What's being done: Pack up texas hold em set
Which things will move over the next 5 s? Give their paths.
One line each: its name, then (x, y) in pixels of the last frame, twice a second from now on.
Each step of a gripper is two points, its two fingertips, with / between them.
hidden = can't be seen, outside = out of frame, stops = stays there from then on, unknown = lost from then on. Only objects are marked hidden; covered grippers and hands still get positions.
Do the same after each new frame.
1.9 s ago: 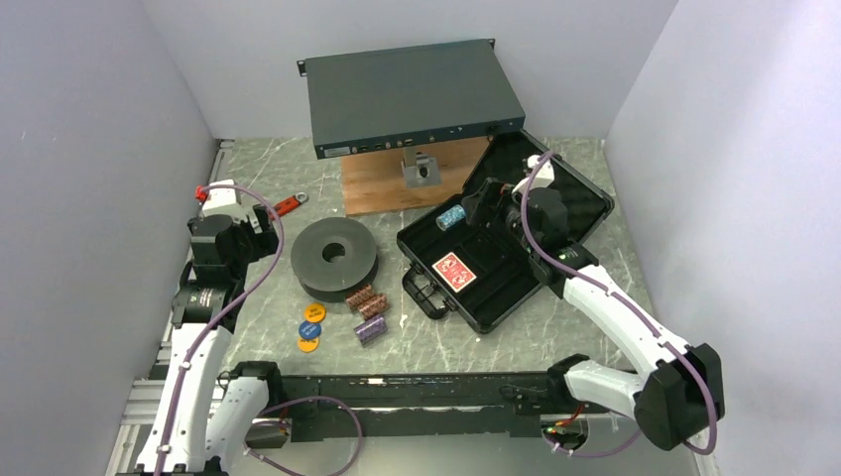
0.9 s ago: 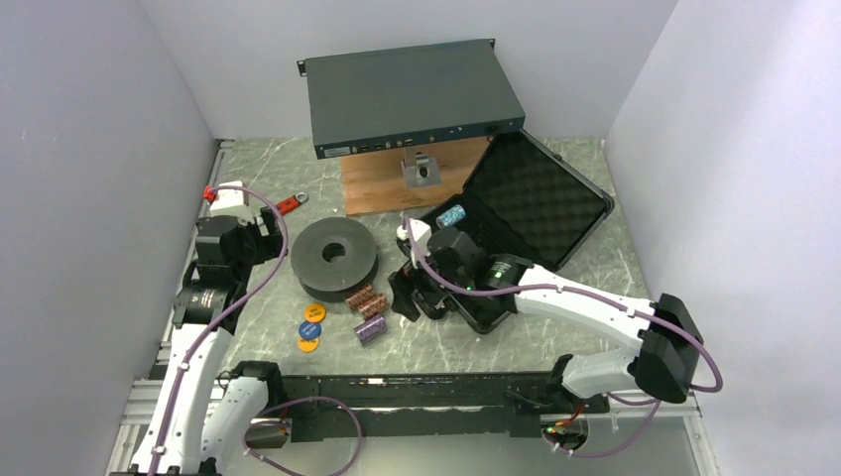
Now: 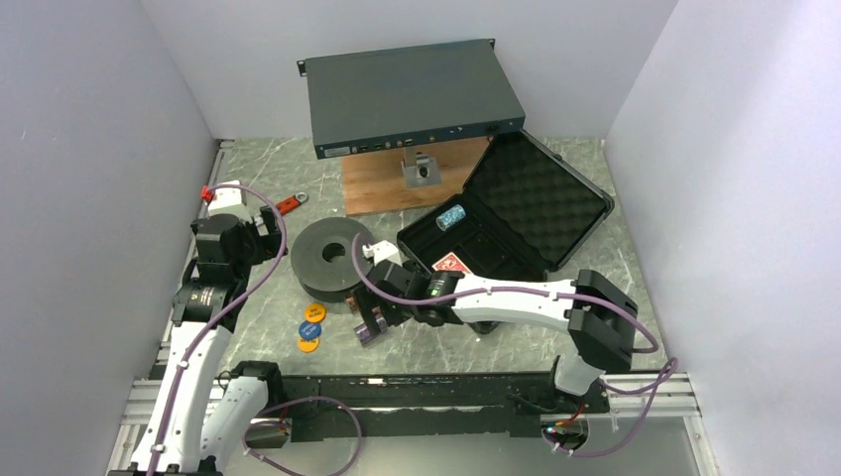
purple poker chip stack: (371, 330) (371, 330) (368, 327) (367, 326) (366, 324) hidden hidden hidden hidden (382, 289) hidden
robot's left gripper: (233, 240)/(276, 232) (232, 240)/(275, 231) (231, 240)/(275, 231) (232, 240)/(275, 231) (232, 240)/(275, 231) (232, 240)/(275, 231) (244, 238)/(285, 232) (298, 227)/(333, 242) (352, 249)/(371, 271) (367, 260)/(380, 273) (377, 271)/(385, 281)
robot's right gripper: (367, 322)/(401, 303) (360, 335)/(393, 314) (355, 340)/(387, 318) (356, 340)/(387, 318) (356, 339)/(386, 317) (359, 336)/(381, 320) (367, 338)/(389, 321) (374, 324)/(395, 305) (384, 308)/(405, 286) (378, 299)/(397, 275) (376, 295)/(394, 268)

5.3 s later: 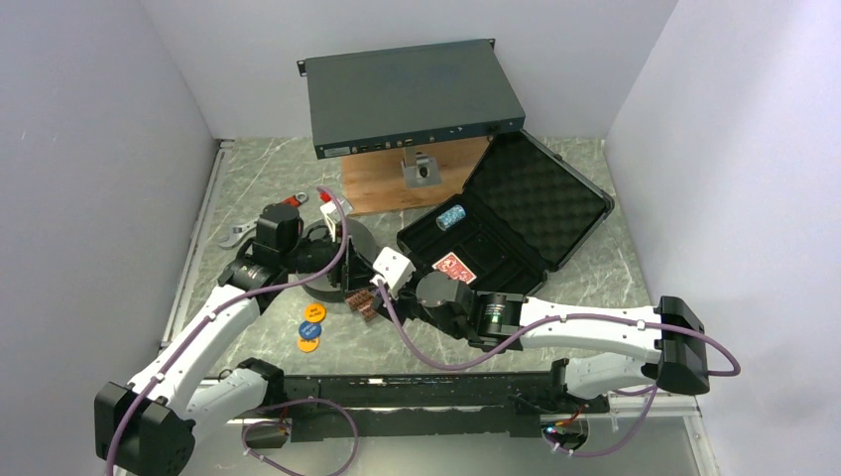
robot's left gripper: (379, 272)/(386, 281) (380, 275)/(387, 286) (381, 283)/(386, 290) (374, 278)/(381, 286) (364, 269)/(374, 278) (383, 262)/(396, 271) (407, 243)/(419, 252) (421, 223)/(432, 234) stops
robot's right gripper: (376, 295)/(394, 268) (374, 297)/(391, 269) (367, 298)/(383, 270) (363, 294)/(391, 255) (417, 280)/(457, 256) (463, 243)/(508, 235) (496, 202)/(539, 207) stops

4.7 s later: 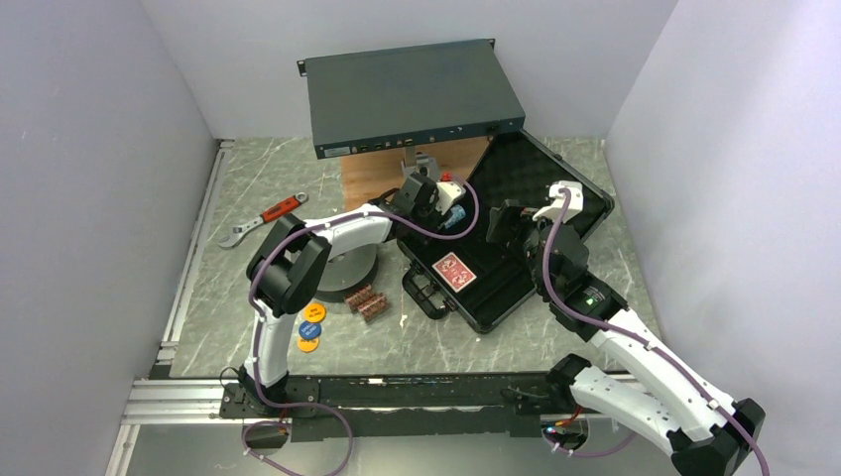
robot's left gripper: (424, 223)/(434, 233) (424, 223)/(434, 233) (421, 218)/(443, 242) (405, 195)/(432, 220) (353, 186)/(388, 212) (297, 204)/(340, 222) (307, 208)/(347, 226) (295, 206)/(338, 222) (289, 204)/(333, 219) (284, 204)/(329, 218) (279, 204)/(325, 216)
robot's right gripper: (494, 208)/(536, 212) (494, 209)/(535, 213) (494, 209)/(535, 213) (494, 209)/(535, 213) (491, 212)/(532, 215) (471, 221)/(510, 218) (425, 262)/(458, 246) (392, 293)/(424, 272) (375, 298)/(407, 278) (363, 307)/(394, 286) (358, 312)/(389, 291)

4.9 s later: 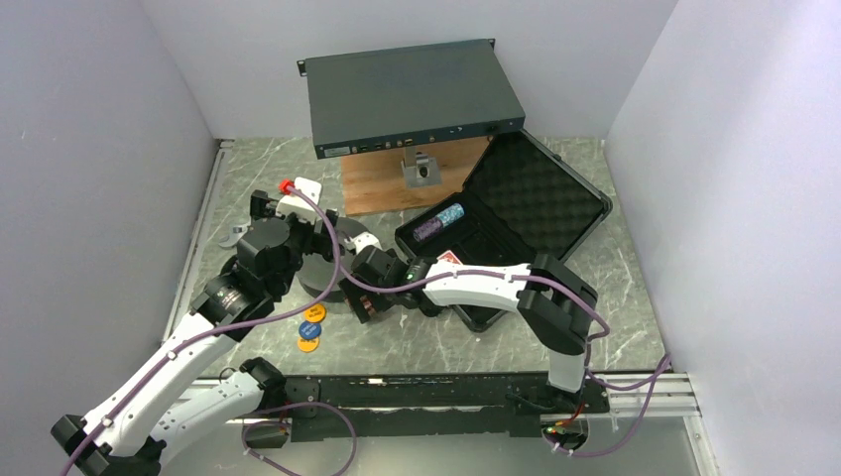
brown poker chip stack: (373, 306) (373, 306) hidden hidden (393, 313) (399, 317) (401, 318) (401, 318) hidden hidden hidden
robot's right gripper: (359, 311)/(389, 290) (358, 315)/(386, 295) (364, 316)/(385, 300) (377, 317)/(399, 301) (386, 323)/(418, 300) (383, 315)/(416, 293) (382, 319)/(415, 299) (389, 320)/(411, 306) (392, 306)/(415, 291) (404, 269)/(427, 253) (437, 240)/(459, 225)

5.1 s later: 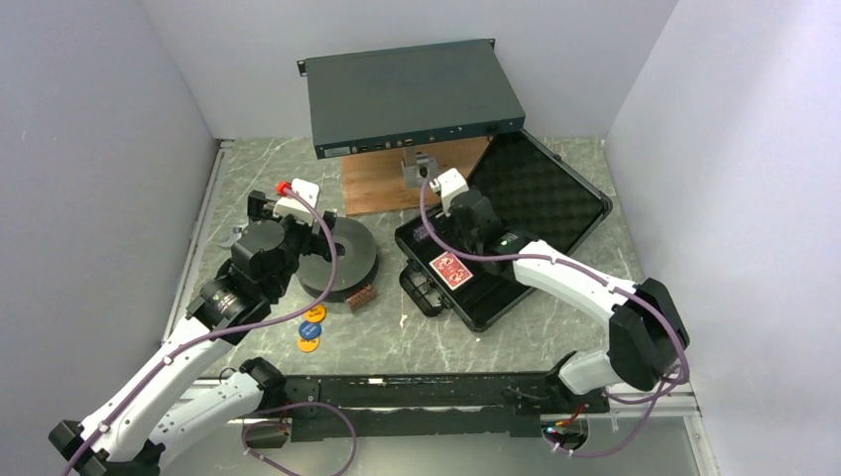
robot's right gripper: (447, 229)/(470, 215) (450, 232)/(470, 217) (451, 234)/(470, 219) (452, 230)/(470, 215) (453, 231)/(474, 214) (449, 216)/(478, 197) (449, 210)/(484, 195) (413, 238)/(446, 215) (381, 272)/(411, 245) (361, 282)/(395, 262) (351, 290)/(385, 271)

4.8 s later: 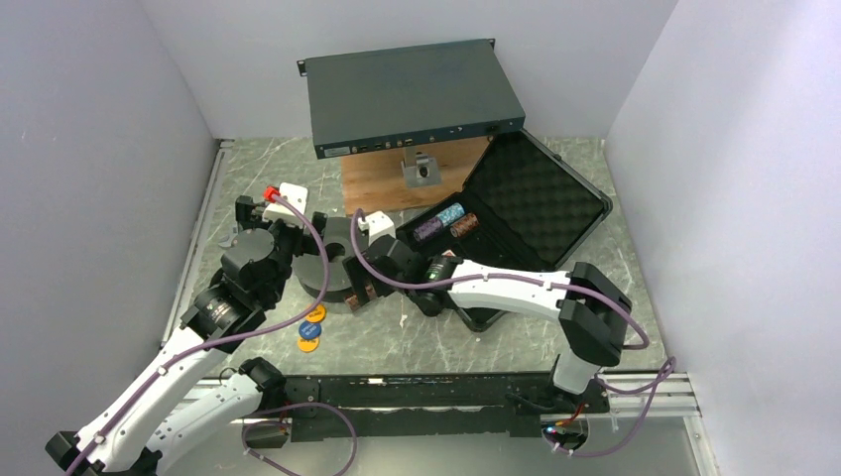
robot's left gripper: (265, 203)/(313, 213) (257, 204)/(305, 212) (209, 216)/(259, 206) (203, 216)/(254, 204) (207, 215)/(257, 205) (208, 215)/(258, 205) (208, 215)/(258, 205) (210, 215)/(259, 205) (211, 214)/(261, 205) (213, 213)/(263, 205) (218, 212)/(267, 205)
robot's right gripper: (354, 287)/(388, 268) (349, 300)/(381, 280) (346, 304)/(378, 284) (344, 307)/(375, 286) (344, 308)/(374, 287) (347, 310)/(374, 289) (348, 310)/(373, 291) (349, 309)/(371, 292) (355, 315)/(376, 296) (365, 308)/(385, 287) (385, 273)/(406, 252)

